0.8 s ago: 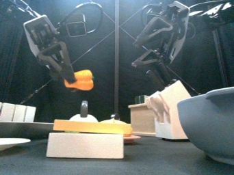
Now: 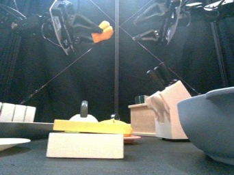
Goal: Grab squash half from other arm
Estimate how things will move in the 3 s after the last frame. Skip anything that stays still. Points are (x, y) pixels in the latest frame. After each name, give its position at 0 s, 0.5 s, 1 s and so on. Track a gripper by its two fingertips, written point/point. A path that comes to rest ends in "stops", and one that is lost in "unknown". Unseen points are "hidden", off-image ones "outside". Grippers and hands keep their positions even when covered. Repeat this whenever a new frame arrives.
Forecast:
orange squash half: (102, 32) (106, 24) (118, 20) (117, 20) (118, 22) (120, 24) (121, 25)
left gripper: (102, 32)/(94, 40) (107, 23)/(101, 33) (120, 18)/(114, 31) (120, 18)/(113, 31) (120, 20)/(115, 33) (122, 21)/(116, 33) (123, 22)/(117, 34)
right gripper: (134, 23)/(133, 38) (128, 13)/(125, 33) (125, 18)/(124, 33) (124, 16)/(124, 34) (120, 11)/(120, 31) (119, 13)/(121, 31) (118, 16)/(121, 31)

